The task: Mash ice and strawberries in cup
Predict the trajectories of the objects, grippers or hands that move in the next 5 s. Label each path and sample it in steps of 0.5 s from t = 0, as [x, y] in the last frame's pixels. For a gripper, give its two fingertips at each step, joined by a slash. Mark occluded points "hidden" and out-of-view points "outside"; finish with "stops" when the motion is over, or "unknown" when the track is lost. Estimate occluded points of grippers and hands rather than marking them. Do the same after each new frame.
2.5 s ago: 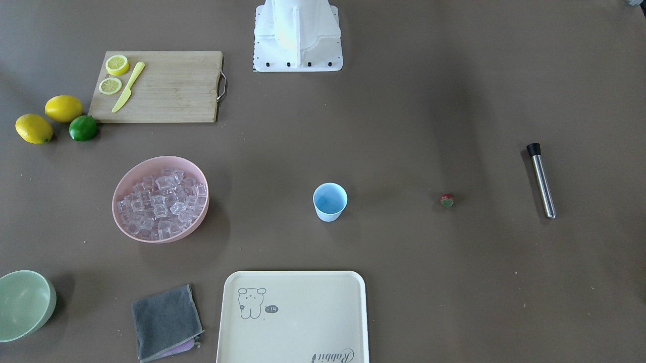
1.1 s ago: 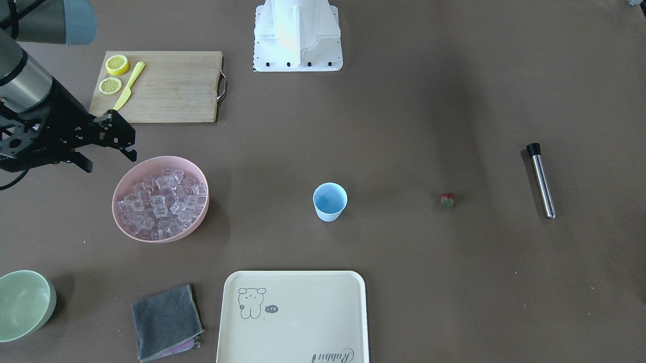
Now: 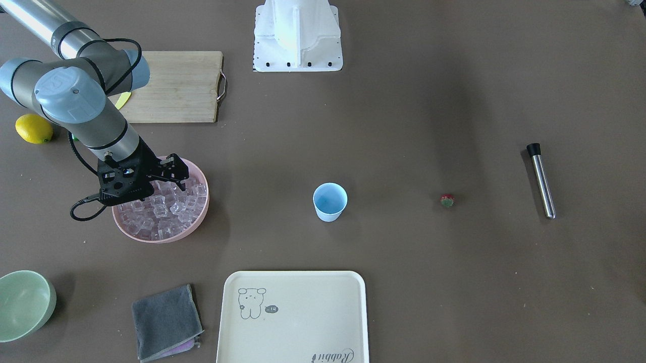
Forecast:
clear ice cube: [184, 190] [184, 190] [180, 188] [176, 187] [174, 187] [173, 187] [171, 188] stops
clear ice cube: [160, 211] [160, 211] [156, 210] [152, 210] [150, 210] stops
robot's right gripper: [183, 189]/[146, 198] [185, 187]/[150, 196] [187, 182]/[152, 189] [185, 178]/[152, 185] [186, 178]/[154, 184] [182, 181]/[160, 185] stops

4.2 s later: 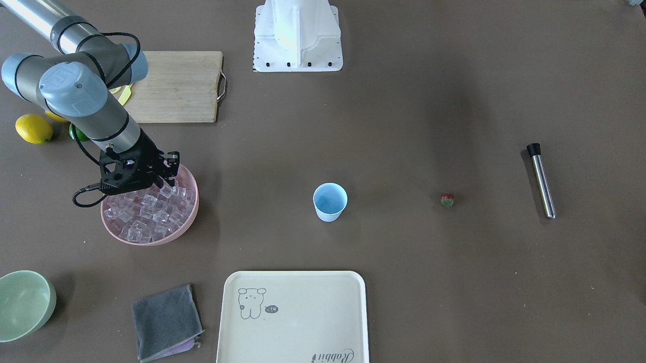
clear ice cube: [168, 190] [168, 189] [168, 189] [168, 189] [169, 189] [169, 189] [170, 189] [170, 188] [179, 172] [206, 166] [263, 177]
robot's right gripper: [174, 184]/[163, 186] [170, 185]/[165, 186] [180, 182]/[155, 187] [182, 183]/[152, 189] [183, 184]/[157, 189] [180, 187]/[163, 190] [178, 187]/[165, 190] [178, 187]/[166, 189] [178, 178]/[165, 180] [217, 158]/[203, 160] [304, 171]/[289, 172]

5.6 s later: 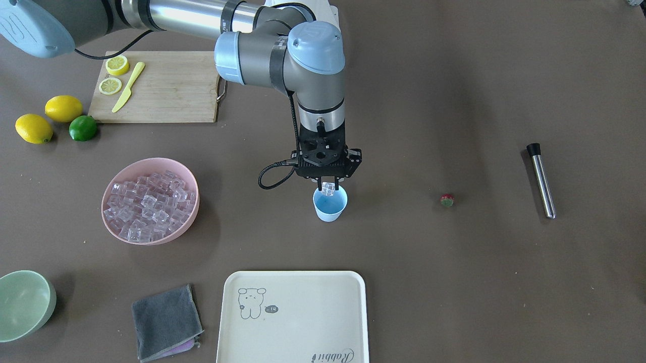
clear ice cube: [328, 189] [329, 199] [329, 207] stops
robot's right gripper: [337, 188]/[323, 188] [341, 195]/[328, 195] [350, 190]/[322, 191] [321, 180]/[275, 185] [206, 210]/[157, 219] [146, 221]/[97, 234] [145, 226]/[100, 241] [157, 220]/[114, 236] [161, 219]/[121, 234] [162, 221]/[123, 235] [156, 226]/[130, 236]

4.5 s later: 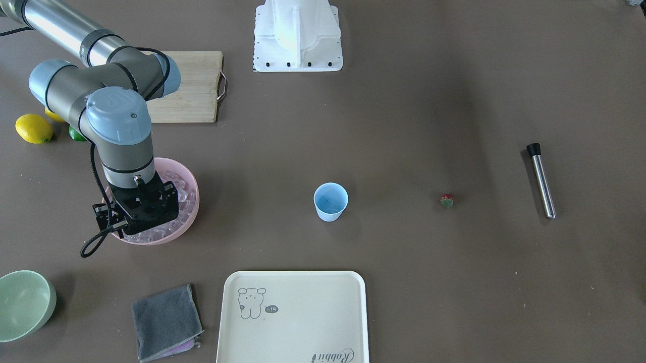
clear ice cube: hidden hidden hidden hidden hidden hidden [170, 201] [239, 193] [307, 186] [331, 189] [330, 198]
robot's right gripper: [162, 221]/[123, 235] [156, 226]/[129, 236] [155, 226]/[130, 236] [154, 227]/[134, 234] [153, 228]/[142, 232] [158, 222]/[147, 226] [175, 194]/[164, 197] [272, 171]/[261, 174] [329, 175]/[319, 176] [339, 184]/[330, 185] [338, 187]/[328, 188]

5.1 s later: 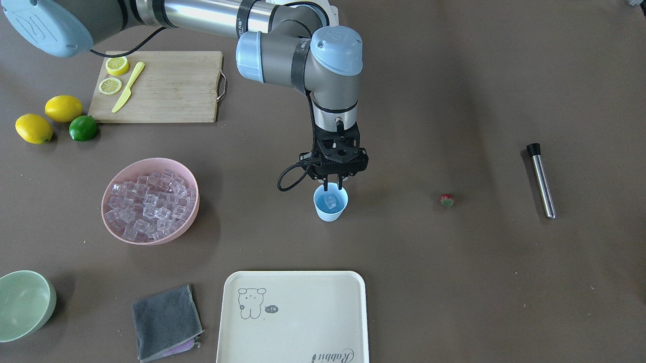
robot's right gripper: [339, 188]/[327, 189] [342, 187]/[312, 190] [282, 177]/[245, 184] [212, 164]/[175, 172] [172, 178]/[136, 189] [167, 197]/[133, 210] [164, 197]/[131, 209] [172, 194]/[140, 206] [175, 194]/[143, 205] [172, 194]/[142, 205] [169, 196]/[144, 204]

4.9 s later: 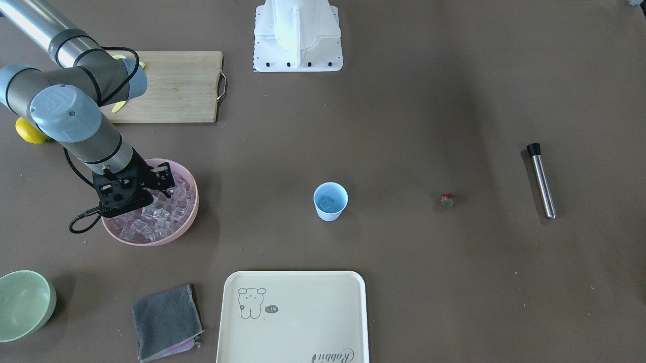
clear ice cube: [155, 201] [156, 201] [157, 200] [158, 199] hidden hidden [311, 181] [317, 184] [324, 187] [328, 195] [331, 203]
robot's left gripper: outside outside outside outside outside outside outside outside outside/[645, 138] outside/[644, 135] outside/[640, 136]
robot's right gripper: [170, 196]/[143, 205] [166, 198]/[149, 204] [162, 200]/[151, 203] [160, 198]/[150, 202] [195, 192]/[183, 195] [273, 184]/[261, 185] [314, 183]/[303, 183] [328, 186]/[318, 187] [332, 191]/[322, 191] [334, 192]/[322, 193] [343, 190]/[310, 191]

